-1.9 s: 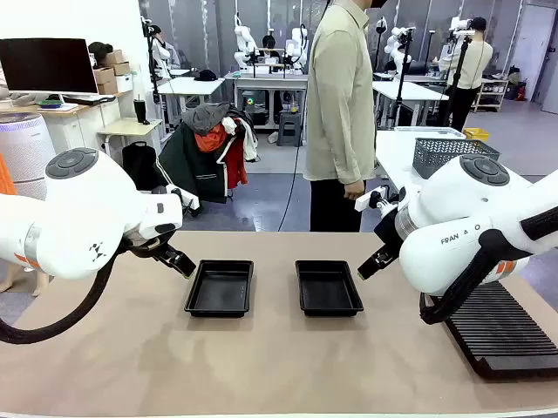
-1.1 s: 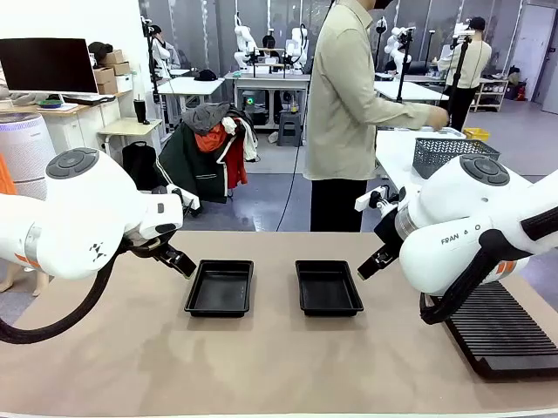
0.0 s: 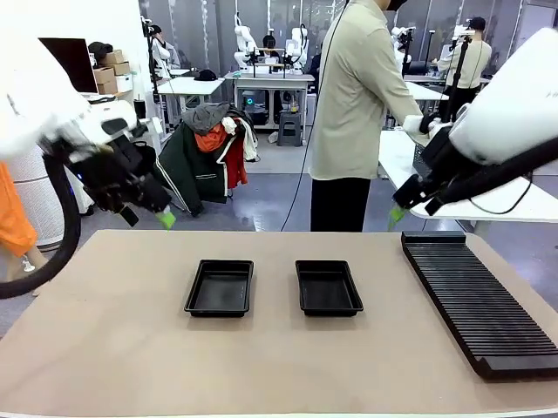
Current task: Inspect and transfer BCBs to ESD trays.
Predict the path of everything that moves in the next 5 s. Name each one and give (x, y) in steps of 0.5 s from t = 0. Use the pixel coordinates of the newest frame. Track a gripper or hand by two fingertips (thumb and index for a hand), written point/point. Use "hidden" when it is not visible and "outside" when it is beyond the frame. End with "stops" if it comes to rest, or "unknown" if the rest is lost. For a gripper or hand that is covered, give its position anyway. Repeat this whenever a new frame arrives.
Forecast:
hand on the left: (452, 157)/(458, 161) (464, 129)/(469, 134) (461, 105)/(464, 111) (438, 91)/(439, 96) (433, 95)/(434, 100) (427, 100)/(429, 104) (427, 102)/(430, 107) (434, 101)/(437, 106) stops
hand on the right: outside outside outside (427, 89)/(437, 86) (428, 91)/(438, 90) (428, 94)/(440, 94) (426, 96)/(437, 96) (423, 96)/(429, 96) stops
robot's left gripper: (170, 224)/(137, 222) (150, 182)/(116, 194) (130, 145)/(95, 165) (124, 114)/(87, 140) (122, 96)/(83, 124) (119, 94)/(81, 123) (117, 90)/(79, 118) (114, 85)/(75, 114) (112, 80)/(70, 109) (108, 79)/(64, 106) (107, 78)/(62, 104)
robot's right gripper: (428, 212)/(395, 216) (471, 196)/(439, 186) (495, 178)/(466, 153) (510, 162)/(481, 132) (522, 147)/(492, 115) (526, 139)/(498, 106) (525, 138)/(497, 104) (533, 130)/(504, 96) (551, 120)/(519, 89) outside/(525, 88) outside/(525, 89)

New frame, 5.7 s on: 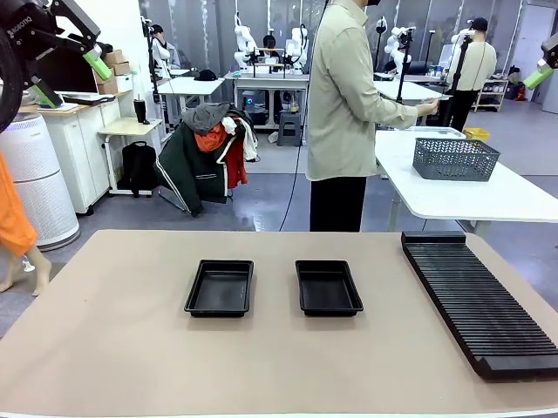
green perforated circuit board: (430, 102) (431, 101) (421, 109) (390, 132) (406, 161) (449, 196) (457, 232) (466, 269) stops
hand on the left: (434, 103)/(438, 106) (434, 103)/(438, 106) (419, 108)/(421, 116) (387, 130)/(388, 139) (347, 165)/(346, 175) (310, 192)/(307, 204) (299, 199)/(296, 209) (288, 206)/(284, 213) (279, 213)/(276, 222) (289, 221)/(286, 230) (341, 197)/(338, 206)
hand on the right: (418, 103)/(425, 102) (418, 103)/(425, 102) (410, 107)/(416, 108) (390, 120)/(395, 125) (406, 149)/(412, 157) (451, 181)/(461, 189) (458, 215)/(473, 225) (466, 250)/(485, 261) (428, 197)/(446, 203) (382, 181)/(388, 191) (374, 179)/(377, 187)

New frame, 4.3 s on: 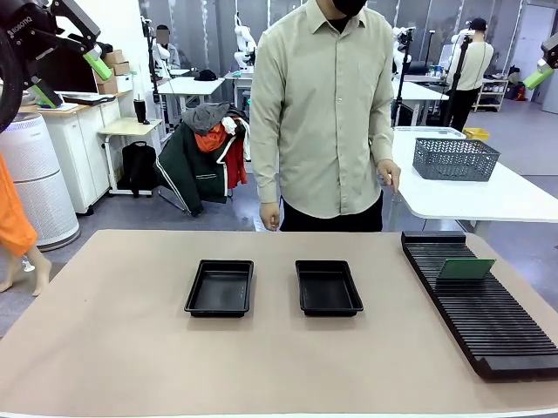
hand on the left: (276, 221)/(274, 231) (309, 220)/(305, 230) (390, 161)/(387, 170) (446, 144)/(446, 152) (449, 155)/(455, 159) (450, 157)/(458, 160) (458, 123)/(463, 129) (461, 97)/(463, 105) (454, 97)/(456, 104) (447, 96)/(449, 103) (433, 110)/(433, 118)
hand on the right: (388, 182)/(395, 193) (374, 179)/(377, 187) outside outside outside outside outside (403, 111)/(410, 111) (422, 102)/(431, 100) (441, 94)/(452, 89) (439, 101)/(457, 92)
robot's right gripper: outside/(526, 89) outside/(526, 90) outside/(534, 130) (533, 173)/(530, 189) (512, 201)/(522, 227) (496, 218)/(511, 246) (473, 233)/(487, 260) (463, 243)/(478, 269) (461, 248)/(475, 272) stops

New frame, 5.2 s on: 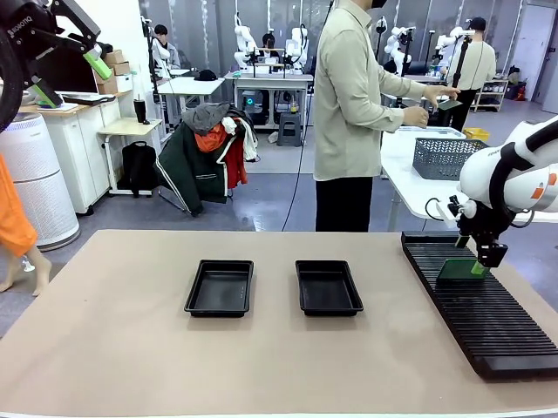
green perforated circuit board: (466, 269) (466, 269) (465, 269) (465, 269) (465, 268) (465, 268) (469, 263) (487, 235) (505, 207) (520, 186) (524, 181)
green perforated circuit board: (449, 104) (444, 109) (443, 107) (443, 105) (443, 102) (442, 102) (442, 103) (443, 101) (444, 100) (443, 98) (432, 98)
hand on the left: (427, 117)/(425, 125) (433, 110)/(432, 117) (437, 107)/(436, 114) (440, 105)/(439, 113) (443, 103)/(442, 111) (443, 103)/(443, 111) (443, 103)/(443, 110) (442, 103)/(442, 110) (442, 103)/(441, 109) (440, 100)/(439, 107) (429, 93)/(430, 107)
hand on the right: (436, 105)/(458, 94) (437, 105)/(448, 103) (435, 103)/(444, 104) (434, 101)/(442, 101) (432, 99)/(441, 99) (431, 98)/(439, 98) (428, 99)/(436, 98) (417, 101)/(424, 100) (406, 102)/(412, 102) (407, 102)/(414, 102) (416, 92)/(424, 92)
robot's right gripper: (460, 249)/(474, 272) (461, 253)/(472, 272) (464, 258)/(472, 271) (464, 262)/(469, 270) (465, 265)/(468, 269) (468, 267)/(468, 268) (468, 267)/(469, 268) (482, 246)/(483, 247) (507, 207)/(507, 208) (526, 182)/(526, 182) (530, 180)/(531, 181)

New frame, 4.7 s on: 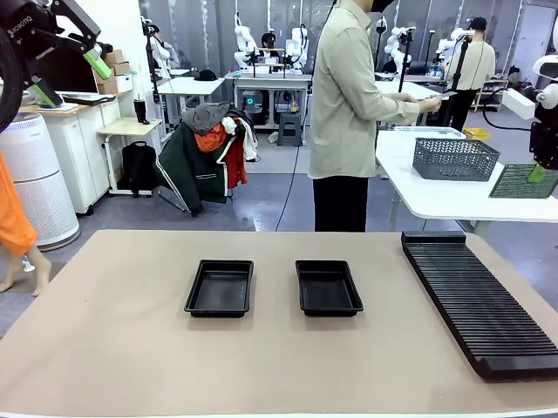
green perforated circuit board: (525, 181) (523, 181) (521, 187) (519, 193) (508, 220) (500, 244) (496, 256) (499, 257) (465, 237) (391, 218) (312, 213)
green perforated circuit board: (443, 96) (425, 99) (432, 135) (439, 171) (460, 229) (468, 267) (470, 281) stops
hand on the left: (439, 98)/(439, 105) (422, 90)/(425, 108) (367, 129)/(371, 144) (312, 169)/(318, 181) (293, 177)/(302, 187) (294, 177)/(304, 186) (292, 181)/(301, 190) (286, 198)/(292, 206) (303, 209)/(303, 218) (345, 192)/(342, 201) (375, 172)/(371, 181)
hand on the right: (410, 101)/(418, 101) (420, 86)/(428, 85) (430, 123)/(439, 125) (440, 159)/(450, 165) (459, 210)/(474, 218) (468, 249)/(481, 258) (469, 239)/(489, 250) (420, 200)/(433, 208) (380, 182)/(384, 189) outside outside
robot's right gripper: (530, 180)/(531, 181) (528, 180)/(529, 181) (528, 180)/(529, 181) (523, 188)/(524, 189) (510, 221)/(511, 222) (502, 249)/(503, 249) (501, 255)/(502, 256) (506, 260)/(506, 261) (481, 241)/(481, 241) (395, 212)/(395, 212) (307, 212)/(306, 212)

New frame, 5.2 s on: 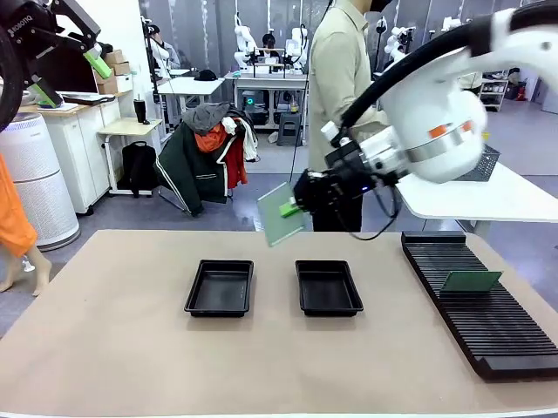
green perforated circuit board: (282, 214) (228, 241) (213, 257) (214, 267) (215, 277) (215, 285) (215, 285) (214, 287) (218, 288) (221, 291) (222, 295)
robot's right gripper: (277, 215)/(277, 214) (229, 241)/(228, 240) (216, 254)/(216, 254) (217, 266)/(216, 265) (218, 272)/(217, 271) (218, 279)/(218, 278) (219, 280)/(218, 279) (218, 284)/(215, 282) (226, 290)/(209, 278) (240, 284)/(207, 268) (261, 265)/(222, 257)

